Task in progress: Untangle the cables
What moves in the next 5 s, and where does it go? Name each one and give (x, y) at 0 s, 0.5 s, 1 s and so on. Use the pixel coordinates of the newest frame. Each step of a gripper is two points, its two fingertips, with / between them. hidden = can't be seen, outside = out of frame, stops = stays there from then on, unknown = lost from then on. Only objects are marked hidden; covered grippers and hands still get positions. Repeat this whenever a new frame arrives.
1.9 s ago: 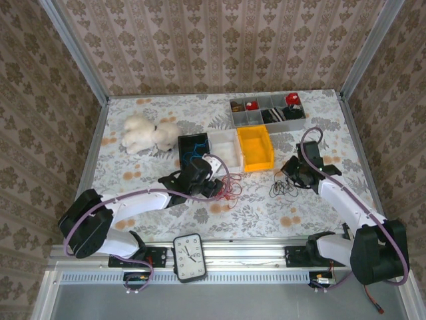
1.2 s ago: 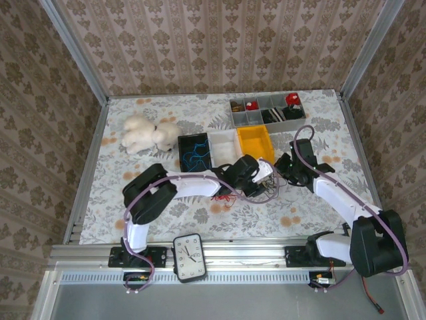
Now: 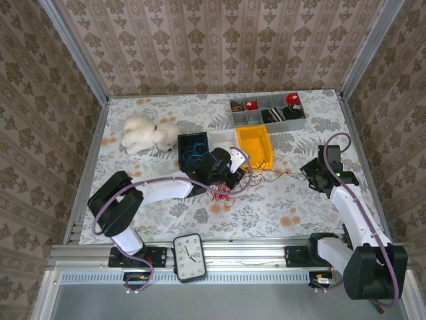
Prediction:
black cable: (278, 175) (283, 164) (288, 153) (287, 145) (267, 144) (257, 145) (255, 149) stops
black cable: (253, 175) (248, 182) (243, 188) (240, 193) (240, 193) (240, 193) (240, 193) (240, 195) (240, 198) (248, 191) (268, 169)
robot's left gripper: (244, 170)/(244, 170) (215, 175)/(215, 175) (214, 175)/(214, 175) (213, 165)/(213, 165) (204, 164)/(204, 164) (202, 163)/(203, 163) (195, 164)/(195, 164) stops
robot's right gripper: (309, 172)/(309, 172) (327, 181)/(327, 181) (318, 175)/(318, 175) (294, 108)/(294, 108) (269, 109)/(269, 109) (260, 130)/(271, 134) (232, 182)/(244, 181) (238, 190)/(244, 189) (239, 192)/(244, 191) (257, 183)/(258, 183) (282, 157)/(282, 157)

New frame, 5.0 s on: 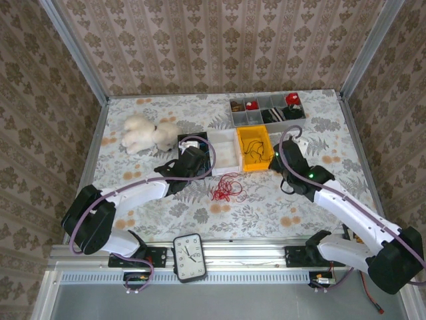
black cable: (268, 169) (257, 136) (255, 147) (255, 151) stops
red cable: (230, 191) (230, 191) (230, 191) (230, 191) (230, 192) (231, 193) (227, 194) (225, 196) (230, 196) (243, 184) (237, 167)
robot's left gripper: (195, 164)/(195, 164) (194, 163)/(194, 163) (194, 165)/(194, 165) (197, 165)/(197, 165) (211, 176)/(218, 180) (216, 184)/(220, 187) (213, 188)/(213, 188) (213, 188)/(213, 188) (210, 189)/(210, 189) (213, 181)/(213, 181) (205, 183)/(205, 183)
robot's right gripper: (281, 157)/(281, 157) (270, 126)/(270, 126) (256, 133)/(258, 133) (247, 149)/(260, 150) (243, 189)/(252, 188) (247, 189)/(247, 189) (274, 176)/(275, 176) (227, 197)/(237, 193) (236, 201)/(237, 201) (260, 180)/(260, 180) (280, 184)/(280, 184)

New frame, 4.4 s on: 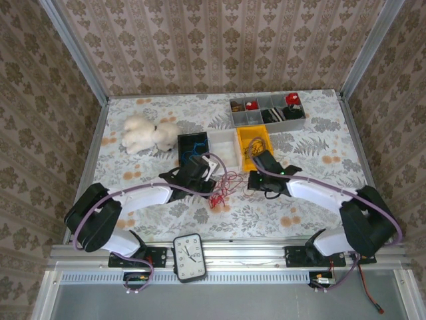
red cable: (244, 188) (238, 170) (232, 153) (226, 135) (223, 148) (217, 150) stops
red cable: (230, 182) (234, 184) (238, 185) (242, 187) (242, 187) (242, 187) (242, 186) (242, 186) (242, 185) (242, 179) (242, 171)
robot's left gripper: (211, 184)/(211, 184) (205, 185)/(205, 185) (200, 175)/(200, 175) (188, 172)/(188, 172) (183, 171)/(183, 171) (182, 172)/(183, 172) (186, 174)/(186, 174) (190, 174)/(190, 174) stops
robot's right gripper: (255, 182)/(255, 182) (280, 185)/(280, 185) (280, 155)/(280, 155) (255, 133)/(255, 133) (235, 136)/(235, 136) (228, 141)/(240, 141) (235, 176)/(248, 175) (228, 182)/(236, 181) (230, 183)/(234, 182) (246, 183)/(247, 183) (242, 159)/(243, 159)

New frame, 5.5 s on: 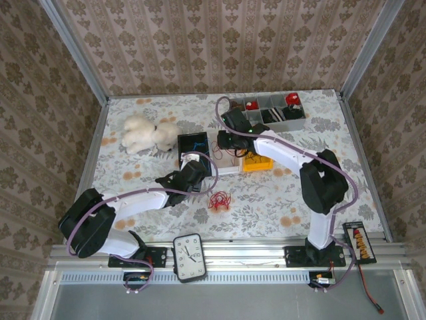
red cable: (220, 200) (220, 200) (220, 200) (220, 201) (221, 202) (214, 189) (212, 185) (209, 186) (213, 186) (222, 174) (225, 155)
red cable: (218, 201) (218, 201) (218, 201) (218, 201) (218, 202) (209, 188) (206, 185) (207, 187) (211, 189) (220, 184) (221, 180)
robot's left gripper: (191, 173)/(191, 173) (188, 172)/(188, 172) (204, 180)/(208, 183) (215, 195)/(219, 198) (217, 195)/(217, 196) (199, 180)/(199, 180) (200, 179)/(200, 179) (202, 180)/(202, 180) (203, 182)/(204, 182) (196, 175)/(211, 182) (195, 176)/(210, 181)
robot's right gripper: (221, 141)/(225, 141) (217, 161)/(227, 159) (227, 195)/(235, 192) (228, 194)/(235, 191) (228, 198)/(234, 196) (251, 188)/(251, 188) (237, 184)/(245, 184) (214, 185)/(223, 183) (212, 181)/(212, 181) (232, 163)/(232, 163) (234, 141)/(235, 141)

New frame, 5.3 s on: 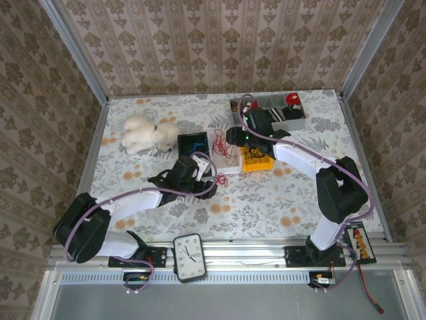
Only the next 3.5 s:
red cable: (221, 180) (225, 179) (228, 178) (226, 167) (224, 156) (224, 151) stops
robot's left gripper: (201, 180)/(214, 187) (214, 179)/(224, 185) (224, 183)/(224, 183) (221, 140)/(230, 144) (176, 136)/(201, 140) (99, 175)/(123, 164) (108, 165)/(131, 157) (123, 156)/(146, 153)
robot's right gripper: (229, 135)/(238, 136) (240, 145)/(250, 146) (250, 153)/(259, 154) (251, 153)/(260, 155) (273, 149)/(289, 151) (289, 157)/(313, 159) (291, 148)/(315, 149) (286, 147)/(309, 148)

